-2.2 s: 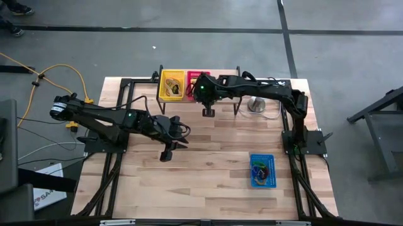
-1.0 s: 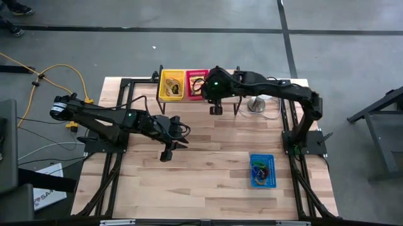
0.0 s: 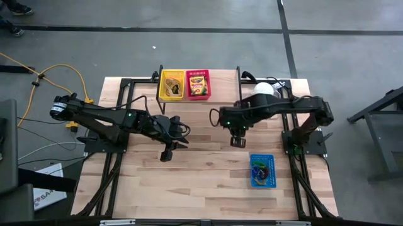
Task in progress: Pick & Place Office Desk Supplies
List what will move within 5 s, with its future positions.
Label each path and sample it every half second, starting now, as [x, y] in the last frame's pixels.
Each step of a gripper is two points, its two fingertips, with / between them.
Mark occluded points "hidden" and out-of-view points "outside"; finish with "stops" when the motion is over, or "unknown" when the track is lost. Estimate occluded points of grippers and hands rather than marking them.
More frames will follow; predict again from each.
blue plastic basket with supplies: [263, 171] [263, 171] [263, 171] [263, 171] [263, 171] [263, 171] [263, 170] [262, 171] [260, 168] [251, 159] [235, 139]
robot's right gripper: [233, 131]/[234, 127] [248, 149]/[249, 145] [259, 175]/[260, 171] [263, 189]/[263, 185] [263, 189]/[263, 185] [262, 190]/[263, 186] [263, 188]/[263, 187] [263, 187]/[263, 187] [261, 185]/[261, 185] [254, 176]/[254, 176] [238, 157]/[238, 157]

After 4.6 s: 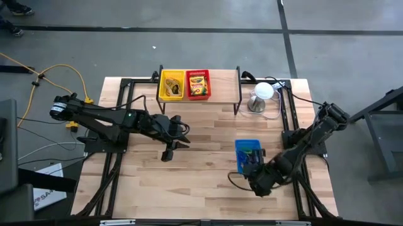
blue plastic basket with supplies: [249, 157] [232, 134] [228, 112] [226, 100] [224, 92] [223, 87] stops
robot's right gripper: [251, 173]/[251, 172] [235, 151]/[235, 151] [230, 128]/[230, 128] [229, 108]/[229, 107] [225, 97]/[225, 97] [225, 99]/[225, 99] [225, 100]/[225, 99] [225, 99]/[225, 96] [224, 99]/[225, 97] [229, 100]/[229, 97] [237, 105]/[238, 103]

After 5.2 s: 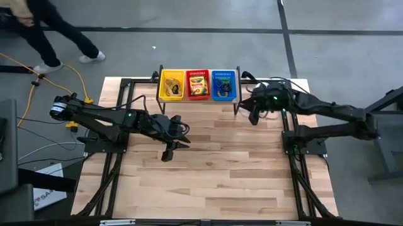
robot's left gripper: [190, 143]/[190, 147] [190, 143]/[190, 147] [190, 143]/[190, 147] [190, 143]/[190, 147] [190, 143]/[190, 147] [190, 143]/[190, 147] [190, 143]/[190, 147] [190, 143]/[190, 147] [191, 143]/[189, 147] [181, 137]/[180, 141] [173, 137]/[172, 141]
robot's right gripper: [239, 106]/[240, 103] [244, 109]/[245, 107] [251, 112]/[251, 109] [253, 114]/[253, 111] [254, 112]/[255, 110] [253, 117]/[253, 115] stops

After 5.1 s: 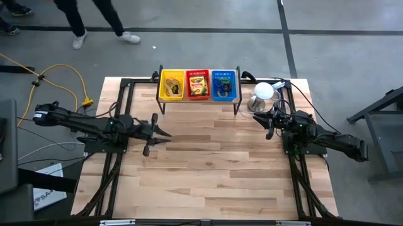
robot's left gripper: [172, 137]/[171, 141] [168, 131]/[167, 134] [164, 128]/[164, 132] stops

